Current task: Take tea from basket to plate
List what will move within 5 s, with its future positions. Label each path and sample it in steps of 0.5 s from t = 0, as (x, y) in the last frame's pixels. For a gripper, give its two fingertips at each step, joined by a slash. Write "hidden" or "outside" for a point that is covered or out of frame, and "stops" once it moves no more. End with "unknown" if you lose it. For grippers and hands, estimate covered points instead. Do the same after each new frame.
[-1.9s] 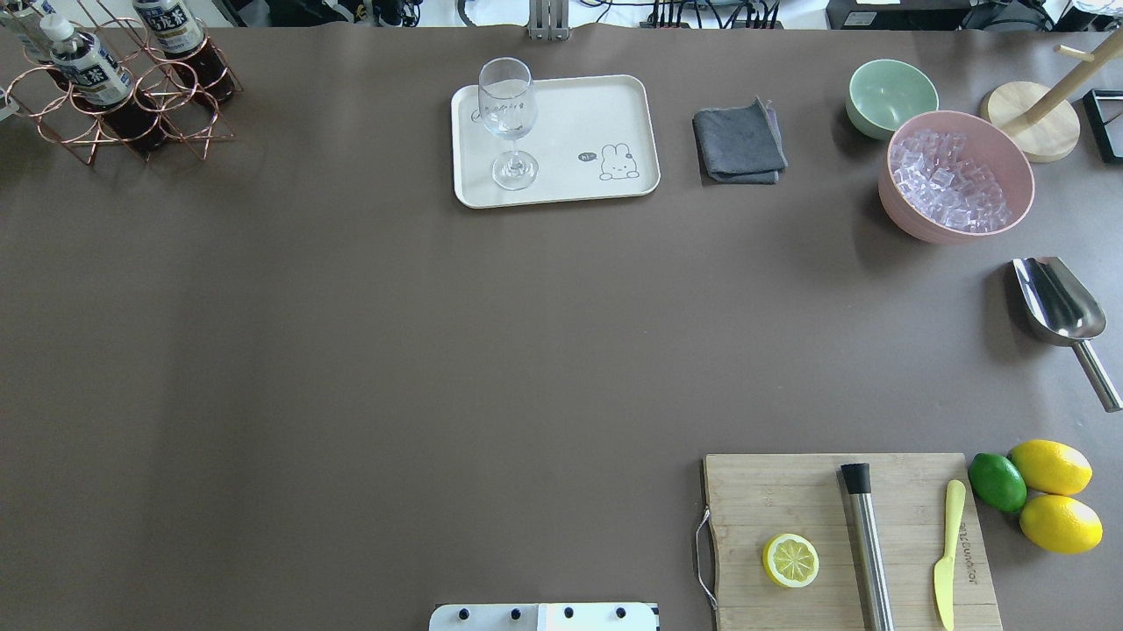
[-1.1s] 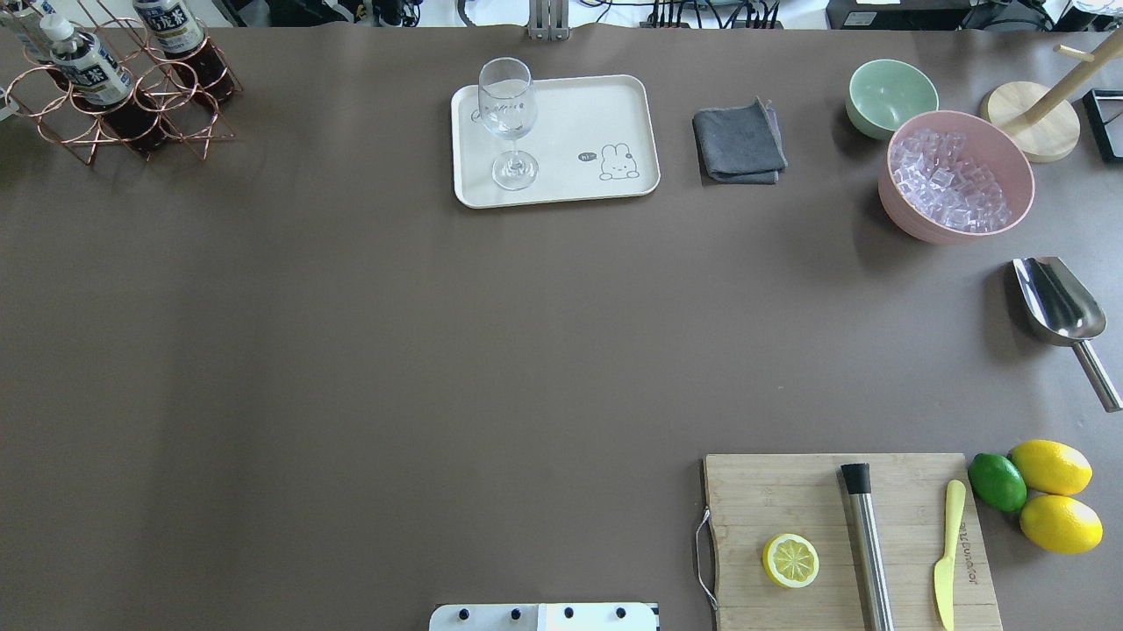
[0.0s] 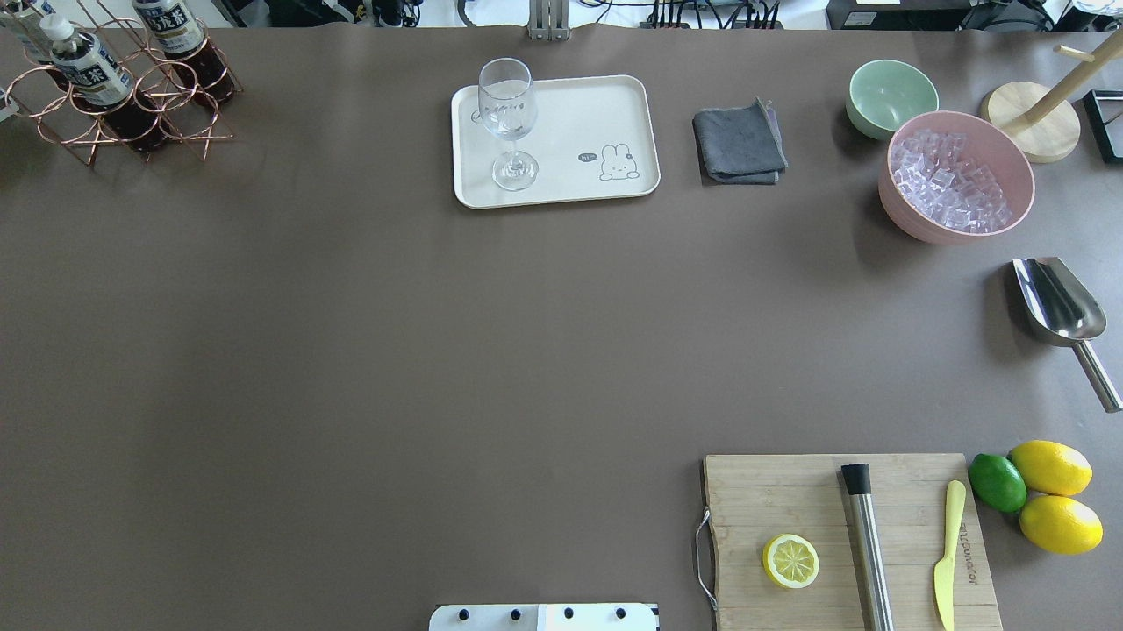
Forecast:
copper wire basket: (116, 84) (116, 84) (116, 84) (116, 84) (116, 84) (117, 80) (119, 76) (121, 72) (127, 121) (225, 175) (341, 257)
tea bottle with white cap: (182, 39) (182, 39) (182, 39) (182, 39) (182, 39) (184, 35) (186, 31) (188, 26) (204, 71) (297, 105) (425, 191)
tea bottle with white cap: (105, 84) (105, 84) (105, 84) (105, 84) (105, 84) (106, 81) (108, 77) (109, 74) (115, 128) (213, 186) (335, 274)
tea bottle with white cap: (42, 39) (42, 39) (42, 39) (42, 39) (42, 39) (43, 37) (44, 36) (46, 35) (38, 89) (121, 128) (243, 216)
right gripper: outside outside outside outside outside outside outside (990, 247)/(1027, 210) (950, 260)/(977, 215) (923, 252)/(944, 199) (889, 251)/(912, 198)

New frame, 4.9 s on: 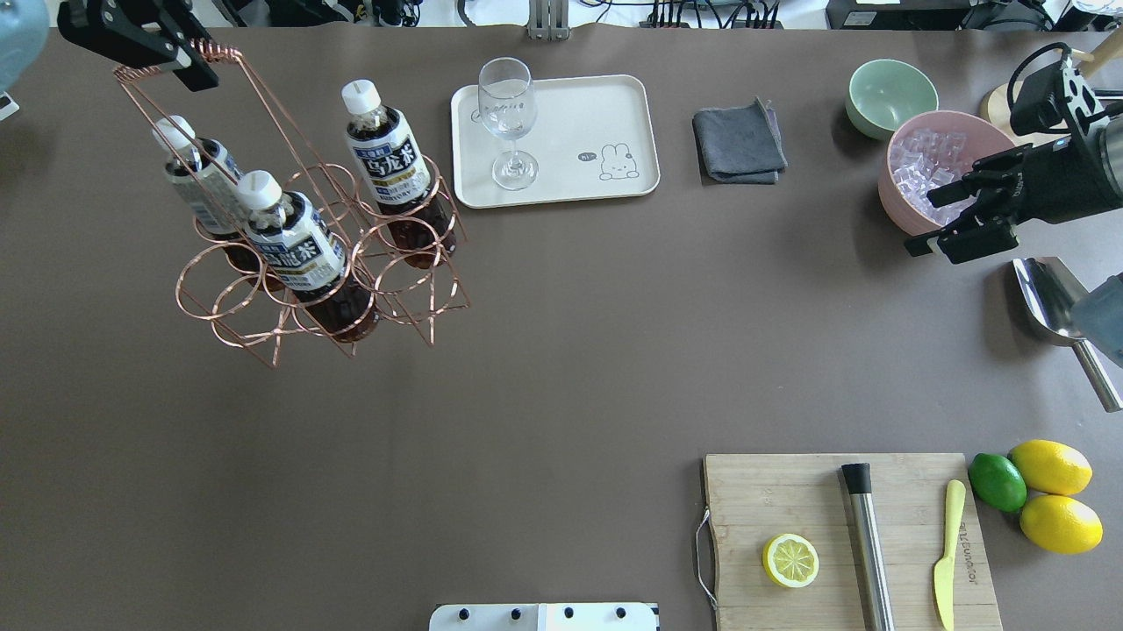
copper wire basket: (314, 240) (411, 301) (495, 356) (499, 361) (540, 366) (540, 371) (539, 376) (540, 378) (538, 379) (543, 385) (549, 392)
tea bottle with white cap: (398, 174) (492, 238) (574, 297) (579, 312) (614, 308) (615, 315) (616, 323) (618, 326) (617, 328) (622, 337) (627, 345)
tea bottle with white cap: (307, 256) (405, 322) (491, 381) (497, 385) (539, 388) (538, 393) (537, 397) (539, 399) (538, 400) (542, 408) (546, 414)
tea bottle with white cap: (216, 198) (314, 263) (402, 321) hidden hidden hidden hidden hidden hidden hidden hidden
left gripper: (200, 82)/(190, 58) (313, 171)/(307, 148) (423, 255)/(422, 232) (487, 286)/(487, 263) (504, 292)/(504, 269) (515, 296)/(515, 274) (525, 300)/(525, 278) (533, 303)/(533, 282) (537, 306)/(537, 284) (545, 317)/(545, 295) (552, 327)/(552, 306)
right gripper: (905, 247)/(928, 196) (848, 259)/(870, 201) (787, 270)/(808, 204) (721, 268)/(745, 194) (703, 266)/(731, 188) (692, 290)/(718, 212) (681, 315)/(705, 237) (671, 329)/(695, 252) (661, 329)/(686, 254) (640, 314)/(669, 241) (624, 301)/(656, 232)

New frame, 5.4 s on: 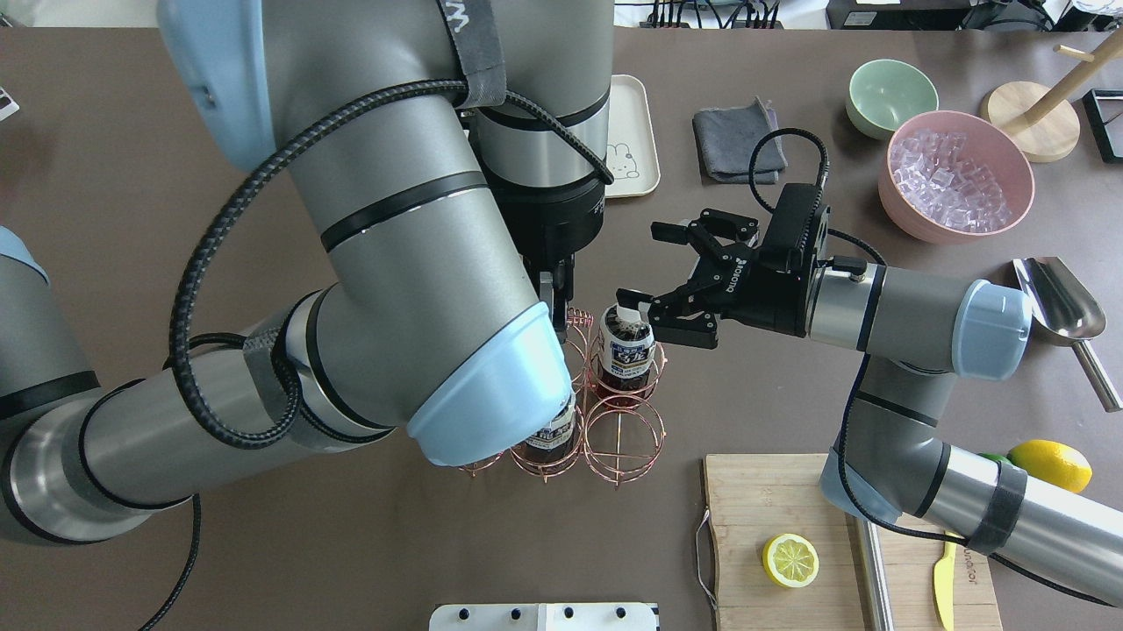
copper wire basket: (547, 396) (549, 396) (551, 398) (551, 399) (560, 396) (570, 392) (579, 393) (549, 391) (472, 349) (349, 303) (199, 256)
tea bottle with white cap: (626, 349) (626, 350) (629, 351) (632, 352) (642, 337) (657, 317) (699, 264) (732, 211) (724, 144) (697, 106) (659, 86)
tea bottle with white cap: (544, 417) (546, 417) (548, 419) (549, 421) (557, 419) (566, 416) (574, 417) (544, 419) (464, 377) (333, 327) (170, 272)
tea bottle with white cap: hidden hidden hidden hidden hidden hidden hidden hidden (370, 286) (278, 248) (131, 189)
left gripper: (555, 331)/(555, 310) (555, 331)/(555, 310) (557, 333)/(557, 312) (560, 337)/(560, 316) (561, 337)/(561, 316) (562, 338)/(562, 317) (562, 339)/(562, 318) (527, 333)/(527, 312) (416, 284)/(415, 262) outside outside
right gripper: (618, 296)/(651, 230) (608, 316)/(641, 251) (603, 329)/(633, 270) (609, 320)/(627, 285) (623, 299)/(639, 269) (642, 269)/(656, 243) (692, 195)/(706, 171) (725, 137)/(740, 113) (711, 75)/(733, 52) (682, 44)/(704, 24) (645, 31)/(664, 14)

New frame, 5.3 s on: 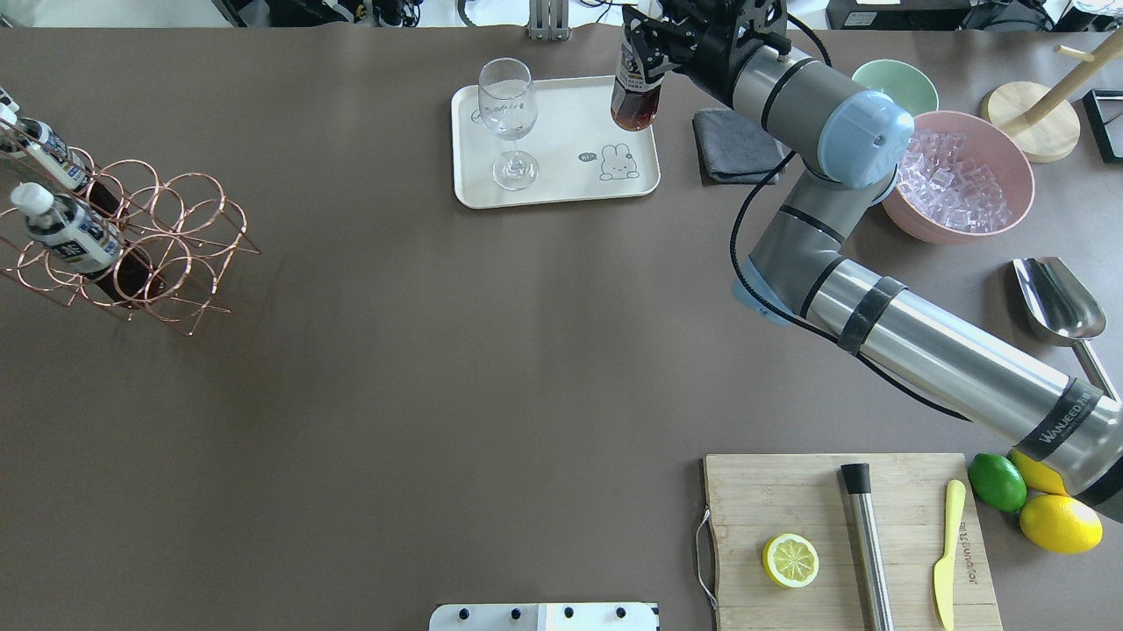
copper wire basket: (119, 231) (87, 205) (56, 179) (26, 154) (61, 154) (91, 154) stops
tea bottle with white cap: (639, 75) (633, 92) (627, 108) (621, 124) stops
tea bottle with white cap: (84, 244) (56, 222) (28, 201) (1, 180) (27, 176) (49, 172) stops
tea bottle with white cap: (53, 158) (35, 146) (17, 134) (0, 122) (14, 108) (26, 96) stops
right gripper: (625, 25)/(642, 9) (621, 42)/(640, 25) (616, 60)/(637, 42) (612, 77)/(636, 58) (605, 89)/(647, 54) (604, 106)/(660, 58) (645, 164)/(690, 111) (709, 207)/(742, 155) (842, 235)/(867, 198) (941, 267)/(966, 241) (976, 248)/(1005, 223)

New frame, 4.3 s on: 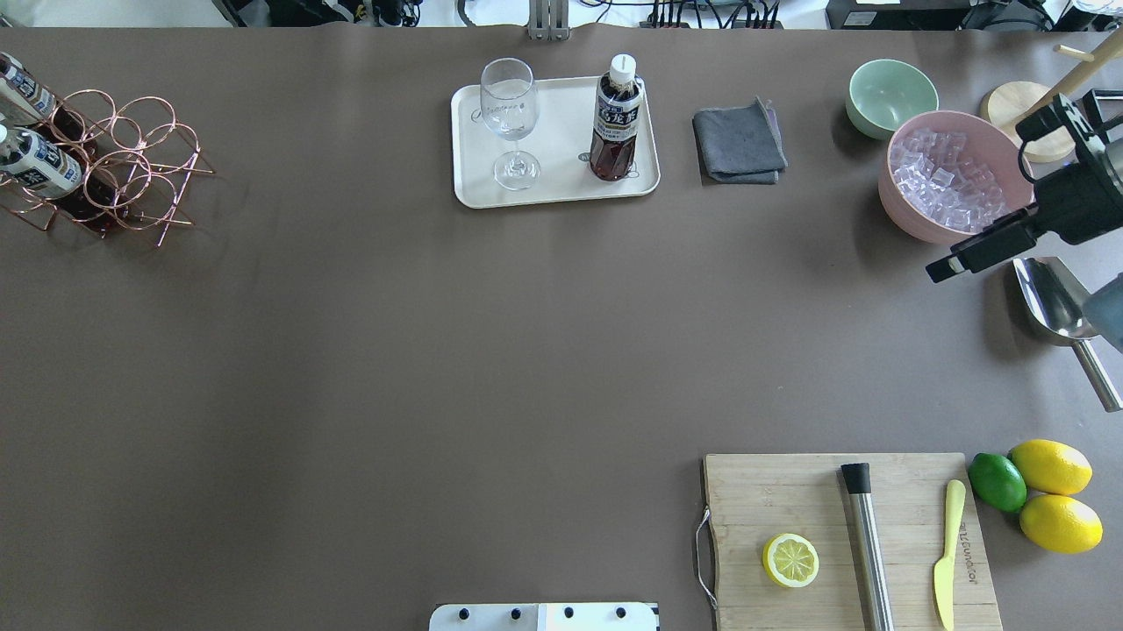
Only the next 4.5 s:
right gripper: (928, 273)/(953, 247) (964, 255)/(991, 230) (1002, 235)/(1032, 210) (1051, 210)/(1076, 182) outside outside outside outside outside outside

